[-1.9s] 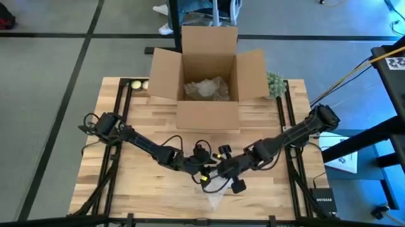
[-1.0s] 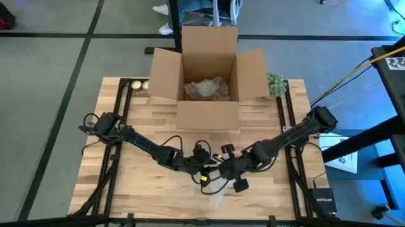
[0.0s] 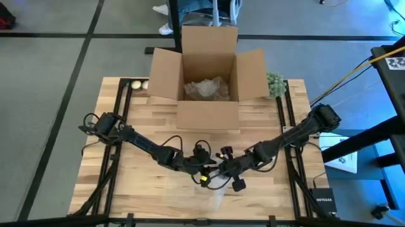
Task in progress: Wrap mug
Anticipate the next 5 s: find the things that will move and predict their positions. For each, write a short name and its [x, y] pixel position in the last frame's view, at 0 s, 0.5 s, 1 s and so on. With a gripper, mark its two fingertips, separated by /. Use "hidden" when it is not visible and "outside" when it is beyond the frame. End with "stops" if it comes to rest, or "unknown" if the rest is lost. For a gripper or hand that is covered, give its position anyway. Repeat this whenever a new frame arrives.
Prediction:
left gripper: [211, 175]/[211, 170] [198, 180]/[199, 175] [191, 183]/[193, 177] [191, 183]/[193, 177] [191, 184]/[194, 177] [193, 183]/[196, 174] [192, 180]/[194, 172] [186, 180]/[187, 176] stops

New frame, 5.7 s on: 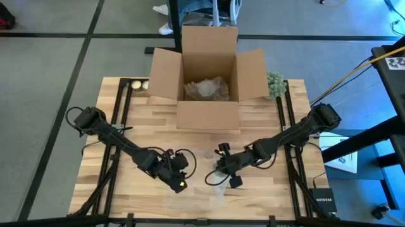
clear bubble wrap sheet: [201, 179] [201, 179] [201, 179] [201, 179] [203, 179] [208, 179] [211, 179] [210, 179] [212, 179] stops
left gripper: [183, 182]/[185, 177] [181, 182]/[183, 177] [175, 184]/[177, 180] [177, 185]/[179, 182] [186, 182]/[189, 175] [198, 176]/[203, 165] [195, 178]/[202, 167] [189, 186]/[195, 176] [196, 184]/[201, 176] [199, 182]/[202, 175] [201, 181]/[205, 173]
right gripper: [216, 163]/[220, 172] [225, 156]/[228, 164] [240, 152]/[242, 154] [238, 154]/[239, 157] [229, 160]/[230, 165] [223, 160]/[224, 168] stops

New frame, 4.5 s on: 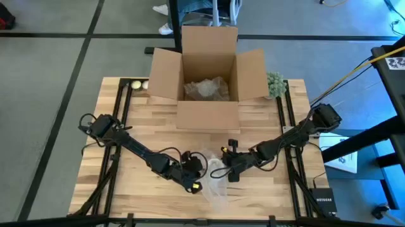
left gripper: [199, 182]/[202, 175] [201, 181]/[205, 173] [204, 180]/[207, 172] [207, 178]/[209, 171] [205, 181]/[210, 171] [203, 183]/[211, 172] [204, 182]/[212, 171] [208, 180]/[213, 170] [209, 180]/[214, 170] [203, 180]/[210, 170] [207, 180]/[213, 170]
right gripper: [222, 160]/[223, 168] [223, 158]/[225, 166] [225, 157]/[226, 165] [226, 156]/[228, 163] [221, 160]/[224, 168] [217, 165]/[219, 173] [216, 165]/[219, 174] [218, 163]/[221, 172] [212, 164]/[215, 173] stops

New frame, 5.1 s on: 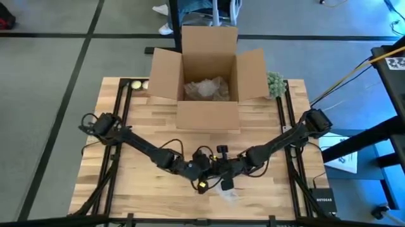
clear bubble wrap sheet: [219, 177] [219, 176] [219, 176] [219, 176] [220, 175] [221, 174] [219, 173] [214, 174] [212, 174] stops
left gripper: [208, 180]/[214, 170] [205, 184]/[211, 175] [201, 189]/[209, 180] [202, 187]/[209, 179] [209, 178]/[214, 169] [210, 178]/[215, 168] [210, 178]/[215, 168] [205, 181]/[209, 173] [206, 178]/[210, 171] stops
right gripper: [211, 165]/[213, 174] [211, 165]/[214, 174] [211, 164]/[214, 173] [211, 164]/[214, 173] [214, 162]/[216, 171] [225, 155]/[229, 166] [227, 172]/[228, 175] [219, 173]/[221, 177] [221, 166]/[224, 173] [219, 168]/[221, 175] [214, 169]/[217, 176]

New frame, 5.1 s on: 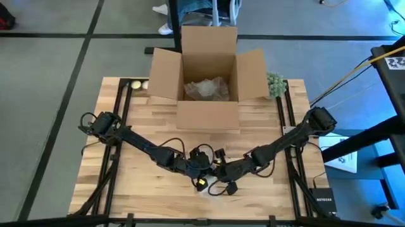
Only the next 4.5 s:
clear bubble wrap sheet: [210, 175] [210, 175] [210, 175] [210, 176] [211, 177] [212, 178] [214, 178] [218, 178] stops
right gripper: [213, 170]/[216, 177] [214, 170]/[216, 177] [214, 170]/[216, 177] [212, 169]/[215, 176] [213, 168]/[216, 175] [218, 170]/[221, 177] [221, 170]/[224, 177] [219, 164]/[222, 171] [218, 165]/[221, 172] [215, 168]/[218, 176]

